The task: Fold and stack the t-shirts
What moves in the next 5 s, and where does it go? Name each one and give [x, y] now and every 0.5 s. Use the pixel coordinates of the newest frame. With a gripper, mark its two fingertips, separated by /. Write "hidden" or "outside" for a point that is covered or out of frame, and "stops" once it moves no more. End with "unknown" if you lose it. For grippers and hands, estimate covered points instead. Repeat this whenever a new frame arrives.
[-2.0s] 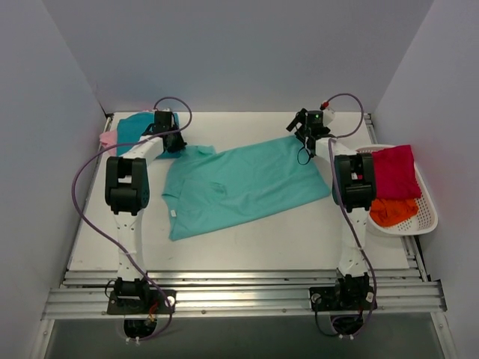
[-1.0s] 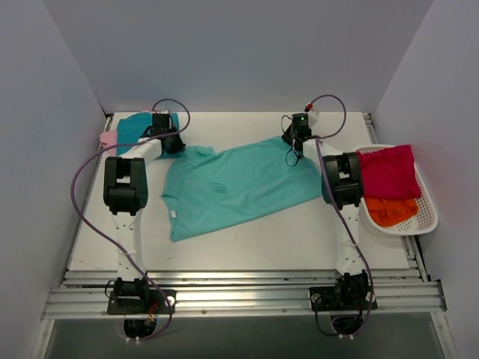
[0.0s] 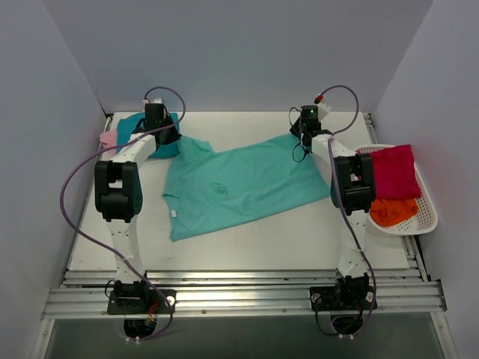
turquoise t-shirt: [239, 184] [238, 185] [238, 188] [241, 193] [247, 194] [251, 194] [252, 194] [257, 188] [260, 168] [256, 156] [255, 156]
robot's left gripper: [179, 137]/[179, 137] [174, 145]/[174, 145] [180, 155]/[180, 155] [183, 182]/[183, 182] [185, 208]/[196, 206] [177, 220]/[200, 213] [176, 222]/[198, 213] [188, 197]/[188, 197] [198, 146]/[198, 146] [203, 122]/[217, 117] [188, 89]/[204, 86]
robot's right gripper: [295, 128]/[296, 129] [299, 138]/[300, 139] [305, 143]/[306, 143] [308, 166]/[309, 166] [311, 171]/[312, 172] [317, 156]/[327, 165] [316, 153]/[334, 170] [316, 148]/[334, 165] [315, 137]/[332, 155] [310, 130]/[325, 147] [312, 135]/[329, 152]

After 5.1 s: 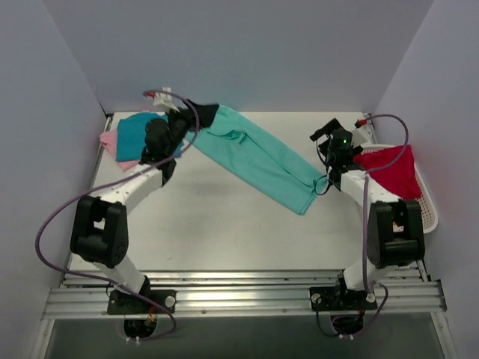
turquoise t-shirt: [254, 156] [254, 156] [254, 156] [254, 156] [254, 156] [255, 156] [238, 165] [217, 190] stops
robot's left gripper: [201, 107]/[217, 104] [247, 176]/[263, 166] [262, 184]/[277, 172] [269, 199]/[286, 188] [280, 198]/[292, 190] [288, 198]/[288, 198] [243, 203]/[243, 203] [180, 233]/[195, 224] [170, 238]/[191, 227] [175, 248]/[196, 238] [176, 251]/[197, 241]
robot's right gripper: [318, 132]/[335, 150] [325, 137]/[343, 156] [336, 135]/[353, 156] [337, 140]/[354, 161] [340, 141]/[358, 162] [343, 143]/[361, 165] [334, 143]/[351, 163] [297, 161]/[314, 178] [253, 198]/[274, 208] [241, 243]/[260, 247] [238, 248]/[250, 251]

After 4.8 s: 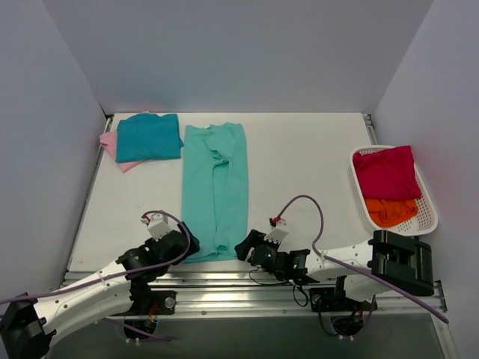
turquoise t-shirt: [216, 191] [216, 191] [216, 191] [217, 191] [218, 180] [218, 173] [218, 168] [219, 165] stops
robot's left gripper: [176, 250]/[197, 240] [178, 251]/[199, 241] [183, 250]/[194, 245] [188, 248]/[188, 248] [189, 224]/[189, 224] [181, 206]/[181, 206] [185, 185]/[185, 185] [175, 165]/[191, 153] [159, 163]/[176, 149] [177, 211]/[194, 198] [183, 205]/[199, 192]
robot's right gripper: [236, 247]/[251, 251] [240, 248]/[246, 250] [240, 248]/[241, 248] [247, 247]/[249, 247] [248, 220]/[250, 220] [249, 197]/[250, 197] [247, 177]/[248, 178] [244, 152]/[267, 160] [261, 145]/[285, 158] [249, 195]/[273, 204] [239, 191]/[261, 199]

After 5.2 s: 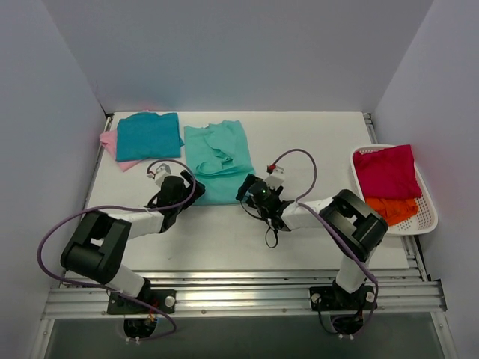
turquoise t-shirt: [219, 164] [219, 165] [219, 172] [221, 182] [220, 175] [218, 162] [214, 141] [214, 141] [215, 140] [222, 127] [203, 124]
robot's left gripper: [187, 200]/[203, 187] [198, 196]/[198, 196] [194, 192]/[194, 192] [189, 200]/[189, 200] [184, 175]/[184, 175] [190, 131]/[195, 127] [174, 133]/[188, 121] [182, 148]/[196, 135] [198, 160]/[209, 143] [211, 131]/[211, 131] [182, 104]/[182, 104]
robot's right gripper: [240, 190]/[259, 197] [248, 195]/[249, 195] [253, 198]/[254, 198] [257, 196]/[259, 197] [251, 171]/[253, 171] [242, 132]/[255, 138] [262, 127]/[283, 136] [266, 138]/[287, 148] [275, 130]/[297, 142] [294, 129]/[315, 143] [298, 125]/[316, 139]

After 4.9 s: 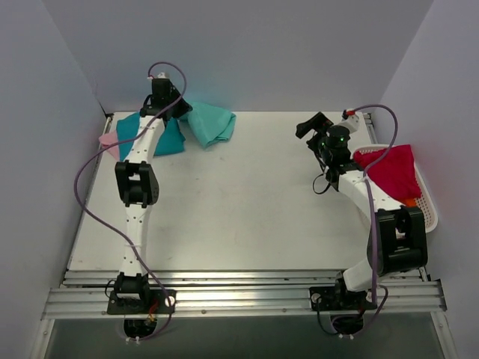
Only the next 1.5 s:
turquoise t-shirt: [209, 123] [159, 130] [151, 135] [151, 136]
robot's left gripper: [190, 108]/[190, 108] [124, 125]/[124, 125] [132, 161]/[144, 146] [117, 133]/[136, 118]
robot's right gripper: [299, 126]/[317, 140] [290, 128]/[307, 142] [289, 130]/[305, 143] [270, 135]/[290, 145]

